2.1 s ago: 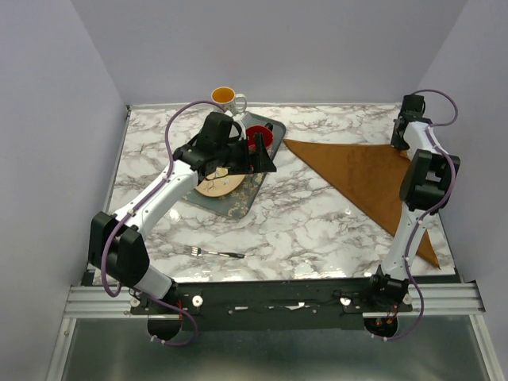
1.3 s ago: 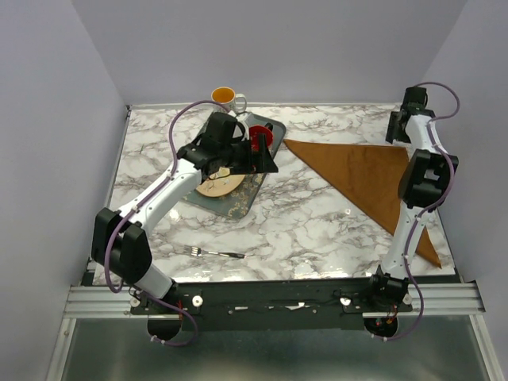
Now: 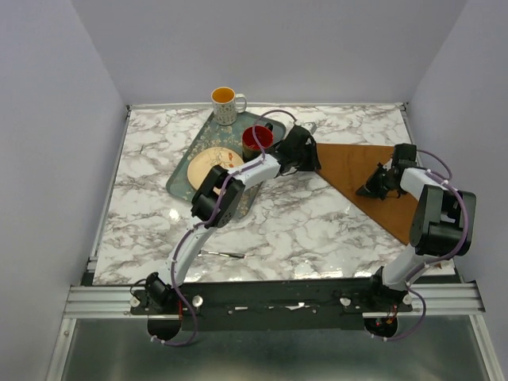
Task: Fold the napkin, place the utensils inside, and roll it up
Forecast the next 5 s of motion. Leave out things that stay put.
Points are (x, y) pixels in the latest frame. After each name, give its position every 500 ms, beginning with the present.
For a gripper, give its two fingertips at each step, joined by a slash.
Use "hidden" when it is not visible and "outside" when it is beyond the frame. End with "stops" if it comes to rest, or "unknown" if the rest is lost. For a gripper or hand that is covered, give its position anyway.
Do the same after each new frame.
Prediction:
robot's left gripper: (316, 167)/(319, 167) (314, 167)/(317, 167) (319, 164)/(323, 164) (320, 162)/(323, 161) (314, 160)/(316, 160) (314, 160)/(316, 159) (314, 160)/(316, 159) (314, 161)/(317, 160) (310, 139)/(324, 134) (176, 124)/(197, 111) (143, 157)/(165, 142)
robot's right gripper: (358, 192)/(358, 192) (366, 202)/(366, 202) (394, 213)/(394, 213) (414, 246)/(414, 246) (422, 250)/(422, 250) (430, 262)/(430, 262) (435, 251)/(435, 251) (435, 261)/(435, 261) (393, 191)/(395, 192) (265, 194)/(277, 184) (212, 255)/(216, 237)

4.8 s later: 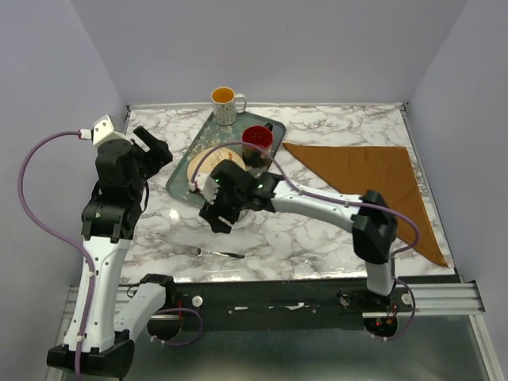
silver fork: (214, 253) (214, 253) (220, 251) (225, 248) (295, 195) (336, 192) (361, 191) (359, 194) stops
robot's left gripper: (142, 157)/(165, 143) (145, 157)/(167, 143) (144, 157)/(167, 143) (142, 155)/(165, 141) (164, 148)/(187, 137) (211, 155)/(235, 152) (228, 161)/(254, 166) (228, 161)/(255, 167) stops
robot's right gripper: (214, 231)/(220, 213) (217, 259)/(220, 241) (213, 258)/(215, 246) (223, 247)/(223, 247) (310, 184)/(310, 184) (357, 186)/(357, 186) (357, 189)/(357, 189) (358, 192)/(358, 192) (358, 196)/(358, 196) stops

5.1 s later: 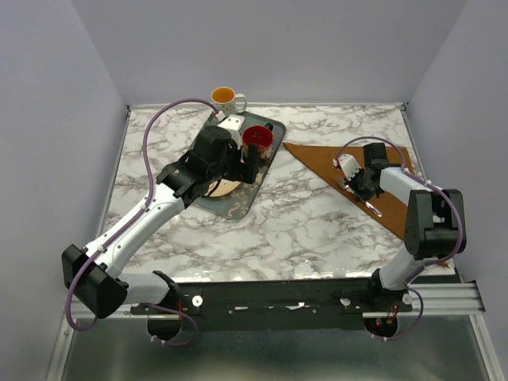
robot's left gripper: (232, 162)/(257, 169) (232, 163)/(258, 170) (234, 162)/(260, 168) (255, 167)/(277, 168) (251, 163)/(275, 164) (249, 162)/(273, 163) (248, 164)/(271, 164) (246, 165)/(269, 164) (247, 164)/(269, 163) (251, 169)/(273, 169) (256, 172)/(276, 172)
robot's right gripper: (359, 197)/(359, 197) (358, 198)/(361, 195) (359, 181)/(370, 174) (325, 148)/(332, 149) (284, 131)/(294, 131) (283, 141)/(288, 141) (280, 150)/(288, 150) (282, 149)/(285, 149) (287, 152)/(287, 152) (321, 144)/(321, 144) (351, 177)/(351, 177)

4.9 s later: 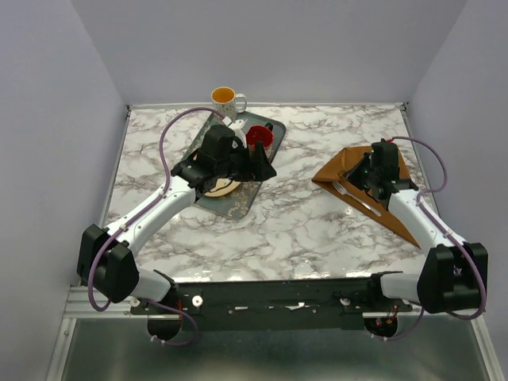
robot's left gripper: (255, 172)/(275, 173) (256, 172)/(276, 173) (257, 173)/(277, 173) (256, 173)/(276, 173) (256, 173)/(276, 173) (256, 173)/(276, 174) (257, 174)/(276, 175) (257, 174)/(276, 175) (258, 175)/(278, 176) (292, 181)/(311, 183) (287, 187)/(306, 193)
robot's right gripper: (346, 175)/(346, 175) (371, 180)/(371, 180) (378, 182)/(378, 182) (381, 192)/(381, 192) (381, 203)/(381, 203) (381, 208)/(381, 208) (380, 212)/(380, 212) (381, 209)/(385, 214) (382, 209)/(385, 212) (382, 208)/(382, 209) (400, 199)/(409, 214)

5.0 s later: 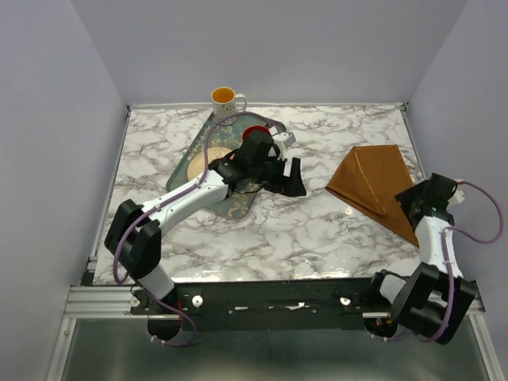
brown cloth napkin: (386, 194) (386, 194) (386, 194) (386, 193) (377, 187) (370, 182) stops
robot's left gripper: (287, 187)/(306, 193) (274, 191)/(292, 200) (276, 194)/(294, 202) (278, 193)/(295, 201) (281, 194)/(298, 201) (280, 193)/(297, 199) (280, 194)/(298, 199) (279, 194)/(297, 198) (290, 186)/(308, 188) stops
robot's right gripper: (400, 199)/(409, 214) (437, 237)/(436, 260) (442, 245)/(442, 266) (443, 248)/(443, 248) (413, 200)/(413, 200) (367, 175)/(367, 175) (352, 166)/(352, 166) (345, 167)/(345, 167) (345, 171)/(345, 171) (340, 169)/(340, 169) (331, 174)/(340, 176)

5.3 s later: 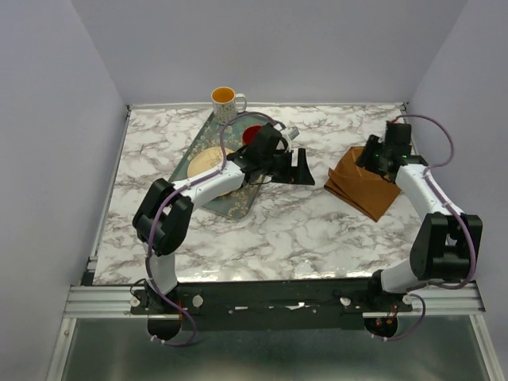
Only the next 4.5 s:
brown cloth napkin: (368, 180) (368, 180) (368, 180) (367, 181) (358, 186) (351, 189) stops
robot's left gripper: (296, 181)/(314, 182) (297, 187)/(314, 188) (295, 189)/(312, 190) (294, 189)/(312, 191) (293, 190)/(311, 191) (295, 185)/(312, 187) (299, 180)/(315, 181) (300, 183)/(313, 184) (302, 184)/(312, 185) (307, 184)/(309, 184)
robot's right gripper: (356, 163)/(367, 167) (364, 176)/(364, 176) (358, 189)/(358, 189) (355, 191)/(355, 191) (346, 194)/(346, 194) (337, 193)/(343, 196) (347, 208)/(359, 213) (332, 206)/(341, 206) (331, 209)/(340, 209) (326, 201)/(340, 201)

